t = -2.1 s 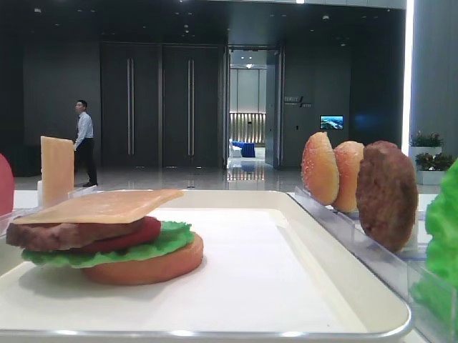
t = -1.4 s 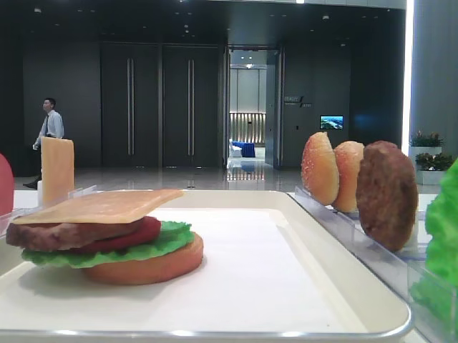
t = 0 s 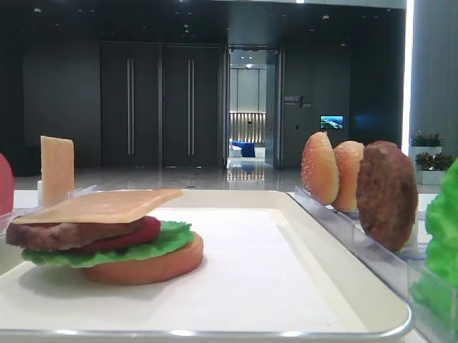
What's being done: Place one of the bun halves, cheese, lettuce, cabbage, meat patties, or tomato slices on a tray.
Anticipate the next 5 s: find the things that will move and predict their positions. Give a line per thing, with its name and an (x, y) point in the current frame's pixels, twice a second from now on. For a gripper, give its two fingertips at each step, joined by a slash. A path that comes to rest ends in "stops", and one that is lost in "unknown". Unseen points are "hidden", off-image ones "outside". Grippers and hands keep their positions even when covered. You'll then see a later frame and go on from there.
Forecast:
sesame bun half: (320, 168) (320, 168) (320, 168) (320, 168) (320, 168) (320, 168) (320, 168) (319, 168) (316, 148) (307, 111) (293, 87)
robot's right gripper: outside outside outside (322, 27)/(362, 37) (264, 76)/(303, 84) (281, 93)/(317, 99) (276, 116)/(311, 121) (277, 141)/(309, 144) (292, 139)/(305, 140) (268, 62)/(282, 67) (258, 38)/(272, 44)

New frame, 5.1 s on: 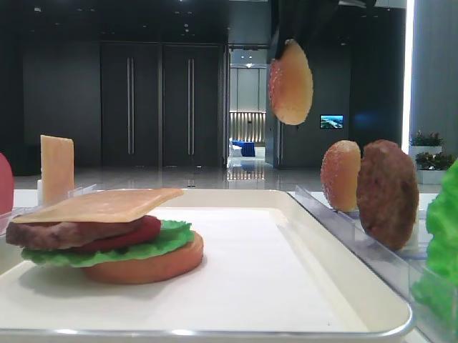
sesame bun half: (291, 83) (321, 77) (178, 28) (125, 34) (123, 63) (121, 103) (86, 125) (72, 138) (70, 151) (69, 159) (89, 167)
robot's right gripper: (257, 34)/(271, 39) outside/(318, 4) outside outside outside (108, 20)/(122, 38) (44, 27)/(60, 47) (42, 26)/(58, 46) (40, 49)/(55, 67) (35, 70)/(51, 89) (51, 67)/(85, 105)

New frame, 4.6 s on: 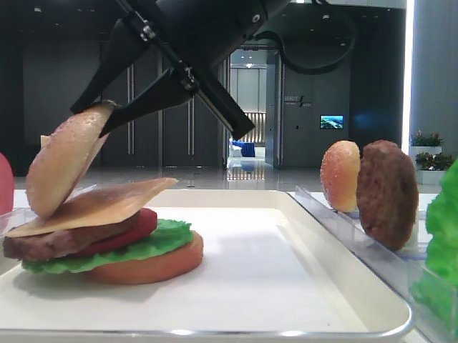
sesame bun half: (69, 159) (94, 168) (100, 175) (108, 179) (116, 184) stops
robot's right gripper: (39, 70)/(55, 89) (46, 62)/(92, 113) (53, 69)/(109, 126) (83, 80)/(136, 134) (104, 76)/(155, 128) outside (313, 30)/(366, 41) outside outside stops

